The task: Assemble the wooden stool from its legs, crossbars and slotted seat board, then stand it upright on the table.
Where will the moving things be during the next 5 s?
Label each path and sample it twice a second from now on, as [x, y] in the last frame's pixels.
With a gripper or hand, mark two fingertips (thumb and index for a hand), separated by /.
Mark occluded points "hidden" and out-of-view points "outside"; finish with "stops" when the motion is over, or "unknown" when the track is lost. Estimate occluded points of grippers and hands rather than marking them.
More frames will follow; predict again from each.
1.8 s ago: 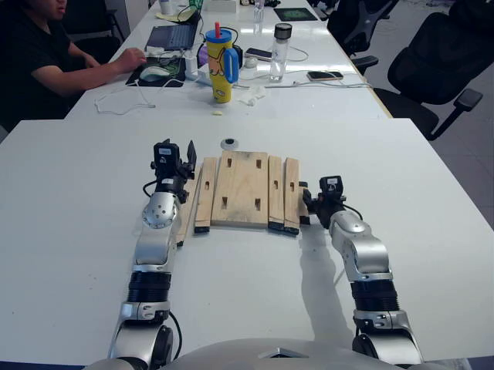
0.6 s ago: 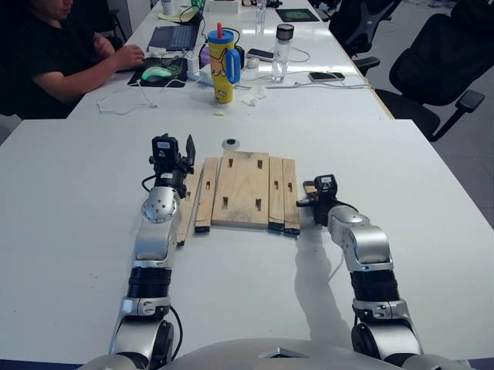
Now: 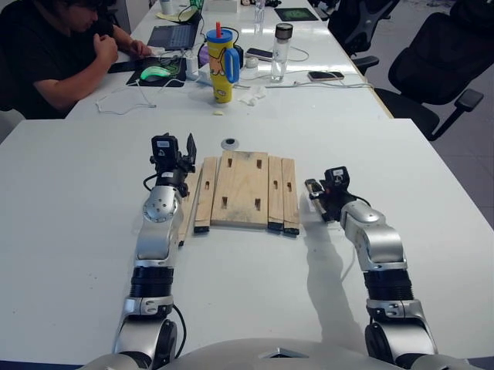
short wooden crossbar with black ends: [320, 200] [320, 200] [318, 198] [301, 173] [279, 151] [274, 157] [260, 160] [230, 164] [200, 168] [187, 168] [186, 169]
left gripper: [168, 133]/[191, 133] [168, 134]/[191, 135] [176, 136]/[198, 137] [219, 127]/[232, 127] [254, 116]/[258, 114] [258, 123]/[264, 122] [243, 126]/[250, 128] [211, 135]/[218, 136] [179, 144]/[186, 145] [164, 146]/[172, 146] [163, 146]/[171, 146]
right gripper: [313, 186]/[323, 181] [310, 191]/[323, 187] [307, 193]/[321, 190] [291, 169]/[304, 165] [266, 147]/[281, 139] [258, 151]/[272, 142] [259, 153]/[272, 144] [267, 155]/[280, 148] [275, 157]/[287, 152] stops
hand on the left: [97, 35]/[106, 36] [90, 33]/[98, 34] [85, 32]/[93, 32] [90, 36]/[98, 34] [92, 39]/[100, 34] [90, 39]/[99, 35] stops

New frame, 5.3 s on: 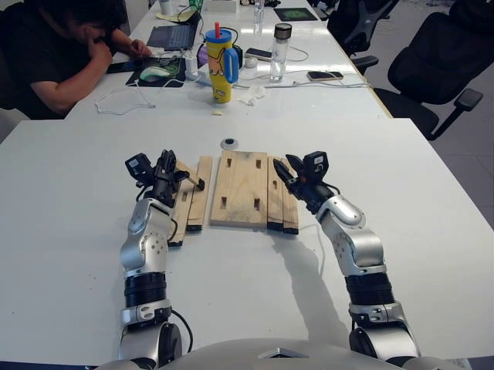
short wooden crossbar with black ends: [174, 188] hidden hidden hidden hidden hidden hidden [168, 188] [166, 188] [163, 189] [160, 189]
left gripper: [164, 150]/[172, 151] [167, 147]/[174, 148] [178, 148]/[184, 149] [181, 143]/[190, 144] [175, 132]/[191, 133] [170, 122]/[191, 123] [161, 155]/[181, 155] [152, 188]/[172, 188] [149, 200]/[166, 200] [150, 198]/[164, 198] [151, 197]/[162, 196]
right gripper: [273, 159]/[286, 154] [272, 159]/[285, 155] [269, 164]/[282, 159] [267, 167]/[280, 162] [265, 168]/[279, 163] [264, 170]/[277, 164] [266, 171]/[279, 165] [268, 172]/[281, 167] [269, 168]/[283, 163] [271, 161]/[284, 157] [272, 154]/[286, 150]

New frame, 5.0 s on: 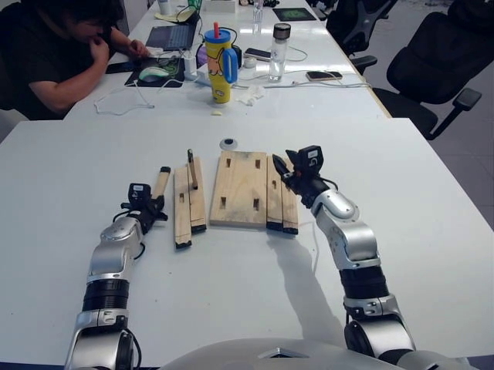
short wooden crossbar with black ends: [160, 189] [207, 82] [259, 114] [265, 122] [280, 141] [302, 169] [306, 173] [308, 174] [306, 173] stops
slotted wooden stool leg: [289, 196] [289, 196] [289, 196] [289, 196] [289, 196] [289, 196] [289, 196] [290, 196] [295, 196] [299, 197] [300, 197]
left gripper: [151, 197]/[162, 196] [191, 92]/[208, 103] [244, 119]/[256, 131] [251, 125]/[262, 137] [236, 137]/[249, 148] [214, 151]/[232, 162] [220, 150]/[238, 161] [222, 148]/[240, 159] [220, 145]/[239, 156] stops
right gripper: [272, 154]/[286, 150] [264, 110]/[269, 113] [283, 77]/[293, 72] [282, 82]/[298, 81] [296, 110]/[308, 108] [316, 148]/[327, 147] [321, 153]/[332, 152] [324, 155]/[334, 154] [314, 153]/[322, 150] [306, 153]/[313, 148] [304, 155]/[312, 150]

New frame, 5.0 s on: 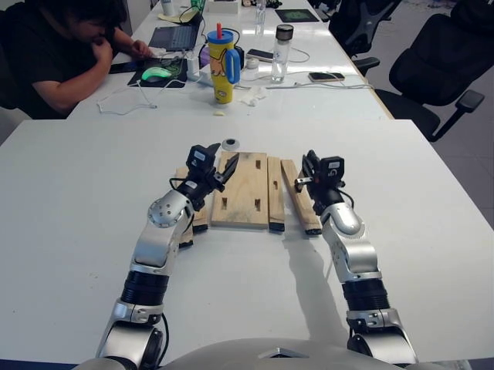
short wooden crossbar with black ends: hidden hidden hidden [193, 169] [195, 167] [196, 164] hidden [184, 110] [191, 111] [204, 113] [214, 122]
slotted wooden stool leg: [184, 207] [184, 207] [184, 207] [184, 207] [183, 207] [183, 207] hidden [164, 207] stops
slotted wooden stool leg: [196, 194] [196, 194] [196, 194] [197, 194] [198, 192] [199, 189] [194, 189] [195, 157] [210, 139] [230, 144] [247, 155]
left gripper: [221, 143]/[239, 153] [218, 141]/[237, 150] [207, 138]/[229, 148] [182, 147]/[205, 152] [175, 163]/[194, 162] [180, 155]/[201, 156] [182, 146]/[194, 147] [177, 106]/[185, 107] [178, 77]/[187, 77] [190, 74]/[197, 71] [201, 73]/[207, 68]
right gripper: [304, 155]/[312, 150] [310, 72]/[333, 69] [302, 105]/[322, 102] [312, 86]/[333, 83] [304, 89]/[324, 88] [294, 95]/[312, 92] [290, 100]/[308, 97] [273, 111]/[291, 109] [264, 122]/[281, 117] [269, 130]/[283, 117] [271, 134]/[283, 118]

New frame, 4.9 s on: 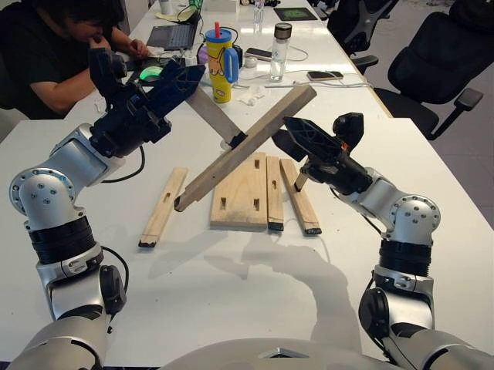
short wooden crossbar with black ends: [214, 115] [213, 152] [222, 203] [221, 202] [220, 202] [218, 206] [208, 226] [211, 218] [214, 209] stops
slotted wooden stool leg: [246, 148] [249, 183] [205, 226] [204, 226] [204, 226] [205, 227] [211, 232] [214, 231] [215, 229] stops
left gripper: [199, 71]/[205, 66] [208, 80]/[215, 76] [179, 85]/[190, 89] [178, 126]/[186, 135] [177, 168]/[183, 180] [176, 202]/[180, 216] [178, 203]/[180, 211] [179, 206]/[179, 220] [181, 208]/[180, 229] [185, 211]/[184, 233] [187, 215]/[186, 235]
right gripper: [272, 136]/[284, 117] [266, 126]/[276, 119] [267, 153]/[266, 150] [263, 163]/[260, 162] [260, 172]/[254, 174] [259, 178]/[252, 181] [272, 171]/[267, 170] [276, 180]/[271, 180] [270, 198]/[262, 209] [262, 216]/[251, 240] [269, 212]/[257, 236]
hand on the left: [91, 40]/[100, 36] [80, 29]/[89, 22] [81, 30]/[91, 23] [88, 31]/[97, 26] [94, 31]/[103, 29] [100, 32]/[108, 32] [104, 34]/[111, 35] [106, 36]/[113, 37] [107, 37]/[114, 38] [108, 38]/[116, 39] [110, 40]/[117, 41]

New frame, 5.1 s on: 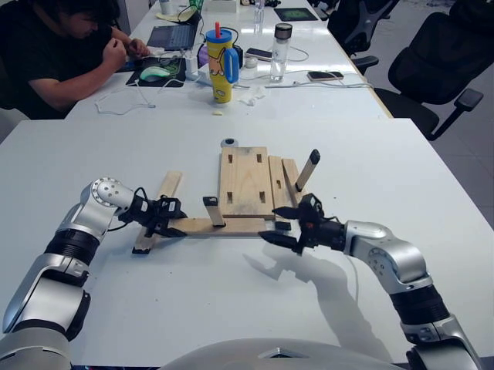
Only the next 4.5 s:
short wooden crossbar with black ends: [215, 211] [244, 211] [229, 219] [214, 227] [211, 228] [205, 199] [214, 173] [228, 178] [234, 179] [249, 174]
slotted wooden stool leg: [215, 227] [218, 235] [217, 239] [216, 243] [215, 243] [225, 226] [248, 205] [262, 210] [268, 212] [281, 207]
left gripper: [187, 216]/[187, 235] [186, 220]/[191, 242] [190, 224]/[194, 249] [194, 229]/[196, 257] [194, 234]/[197, 256] [202, 225]/[209, 243] [220, 213]/[230, 229] [233, 219]/[243, 235] [234, 221]/[244, 239] [228, 221]/[235, 242]
right gripper: [272, 210]/[259, 234] [297, 188]/[285, 198] [296, 189]/[282, 199] [295, 189]/[280, 200] [297, 188]/[281, 197] [298, 196]/[290, 202] [294, 191]/[289, 187] [302, 190]/[298, 177] [300, 189]/[294, 180] [310, 188]/[305, 179]
hand on the left: [110, 40]/[117, 41] [110, 42]/[118, 42] [110, 42]/[118, 43] [110, 42]/[118, 43] [100, 37]/[109, 39] [89, 34]/[97, 34] [82, 30]/[91, 32] [83, 34]/[93, 33] [83, 31]/[92, 32] [90, 35]/[98, 33]

